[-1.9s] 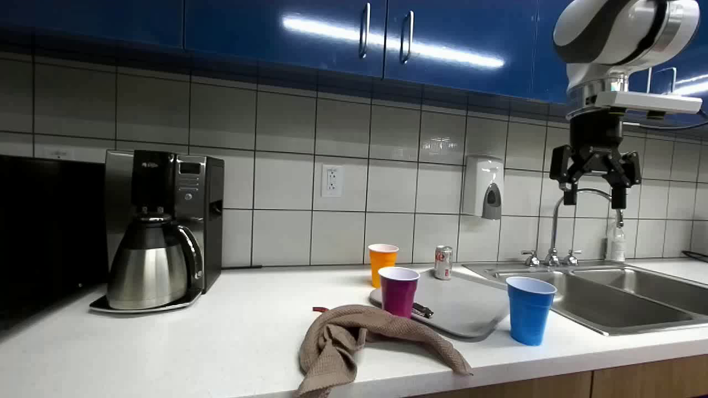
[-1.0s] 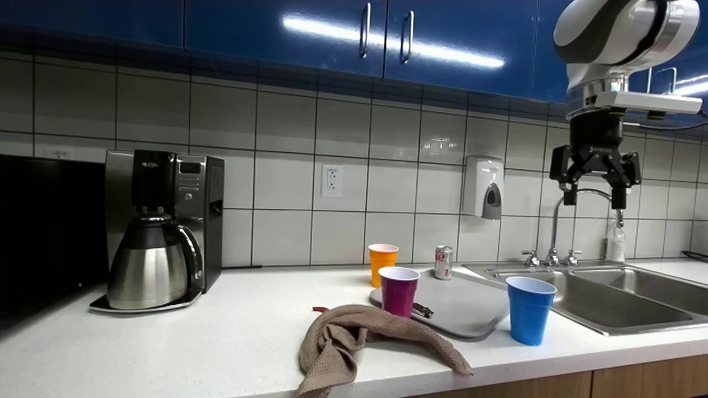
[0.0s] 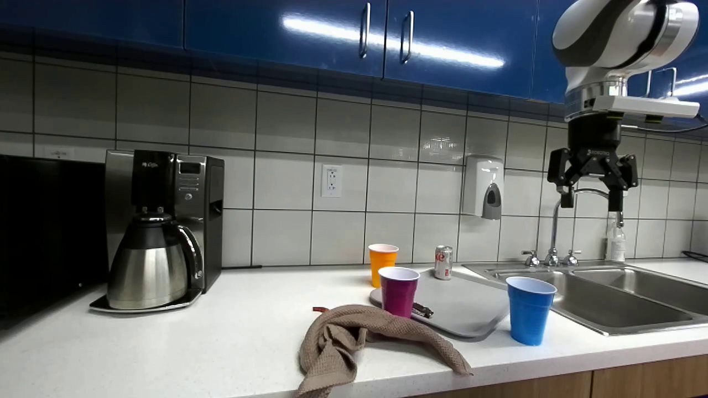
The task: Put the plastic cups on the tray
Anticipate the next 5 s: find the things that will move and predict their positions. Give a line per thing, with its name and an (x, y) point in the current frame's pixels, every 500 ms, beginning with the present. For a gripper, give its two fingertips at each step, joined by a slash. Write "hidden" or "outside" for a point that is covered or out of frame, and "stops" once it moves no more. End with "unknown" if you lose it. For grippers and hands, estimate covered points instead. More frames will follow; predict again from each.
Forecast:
gripper: (613, 211)/(571, 208) (603, 224)/(561, 223) (591, 236)/(549, 237) (576, 251)/(533, 252) (560, 265)/(517, 267) (551, 278)/(508, 280) (544, 284)/(502, 287) (535, 289)/(494, 292) (521, 292)/(493, 295) (509, 294)/(505, 295) (512, 289)/(510, 289)

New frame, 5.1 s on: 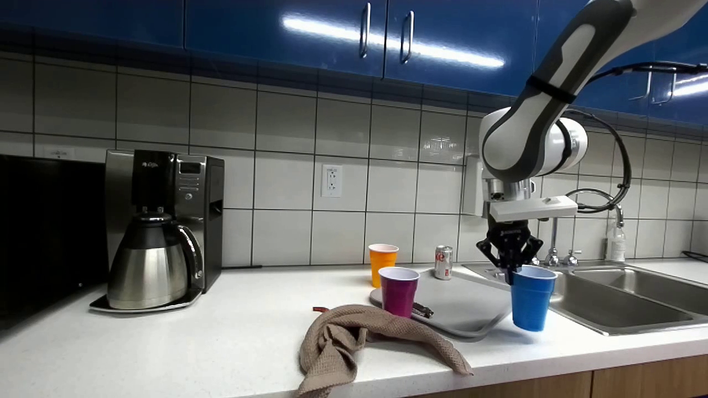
blue plastic cup: (532, 297) (525, 287) (506, 280) (487, 289) (480, 292) (475, 293) stops
gripper: (512, 283)/(510, 283) (507, 272)/(505, 273) (487, 265)/(486, 265) (470, 274)/(468, 275) (461, 279)/(459, 279) (458, 279)/(456, 279) (462, 280)/(452, 281) (481, 275)/(449, 279) (487, 267)/(450, 271) stops

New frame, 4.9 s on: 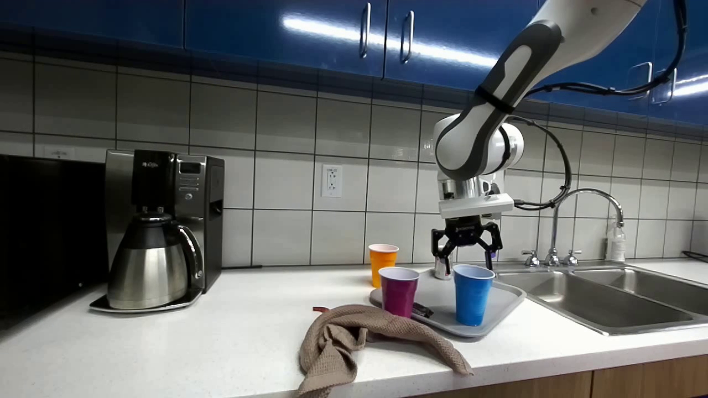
gripper: (487, 268)/(450, 273) (487, 268)/(450, 273) (487, 268)/(450, 273) (484, 258)/(447, 262) (471, 253)/(433, 256) (451, 256)/(412, 257) (443, 265)/(404, 265) (430, 279)/(391, 277) (427, 288)/(388, 284) (432, 288)/(393, 284) (423, 293)/(402, 291)

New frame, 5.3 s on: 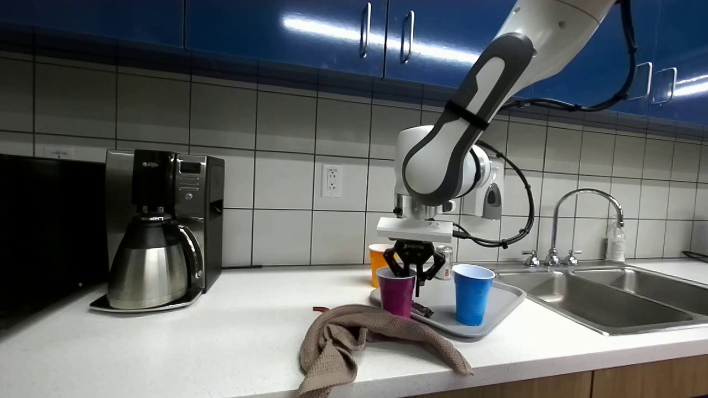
purple plastic cup: (396, 295) (393, 295) (390, 290) (389, 279) (400, 268) (413, 264) (422, 266) (423, 269) (421, 272) (425, 278) (427, 281)
gripper: (417, 294)/(408, 293) (411, 293)/(410, 293) (406, 290)/(405, 290) (404, 274)/(403, 274) (414, 263)/(413, 263) (429, 261)/(428, 261) (437, 264)/(436, 264) (438, 267)/(437, 266) (435, 270)/(434, 270) (439, 274)/(438, 274) (441, 277)/(441, 277)

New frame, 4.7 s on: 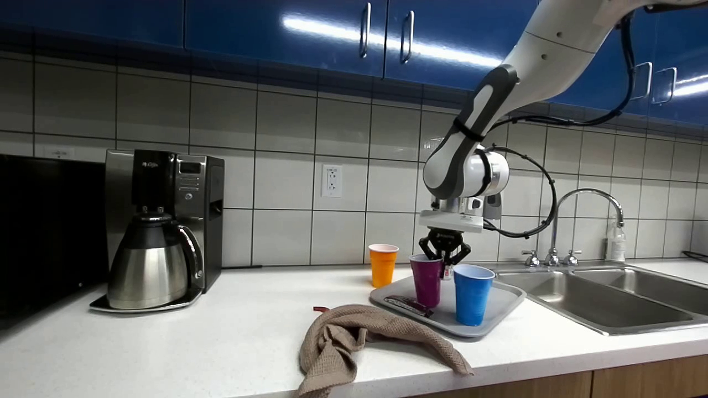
gripper: (442, 277)/(440, 277) (442, 278)/(441, 277) (442, 278)/(441, 278) (450, 284)/(437, 282) (460, 284)/(428, 281) (458, 277)/(425, 273) (457, 269)/(424, 266) (451, 266)/(419, 262) (448, 258)/(415, 254) (447, 248)/(415, 243) (442, 239)/(411, 235)

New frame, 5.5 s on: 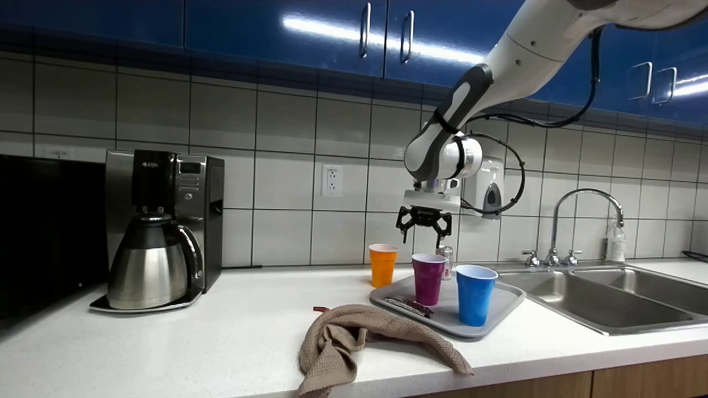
orange plastic cup: (383, 265) (383, 265) (383, 265) (382, 265) (382, 265) (379, 264) (378, 263) (383, 251) (394, 251) (408, 255) (419, 259)
gripper: (436, 247)/(406, 243) (426, 250)/(398, 245) (416, 253)/(389, 248) (408, 257)/(380, 253) (399, 262)/(381, 260) (391, 265)/(389, 265) (390, 263)/(390, 263) (394, 252)/(393, 252) (411, 245)/(410, 245) (427, 249)/(426, 249) (433, 258)/(432, 258)

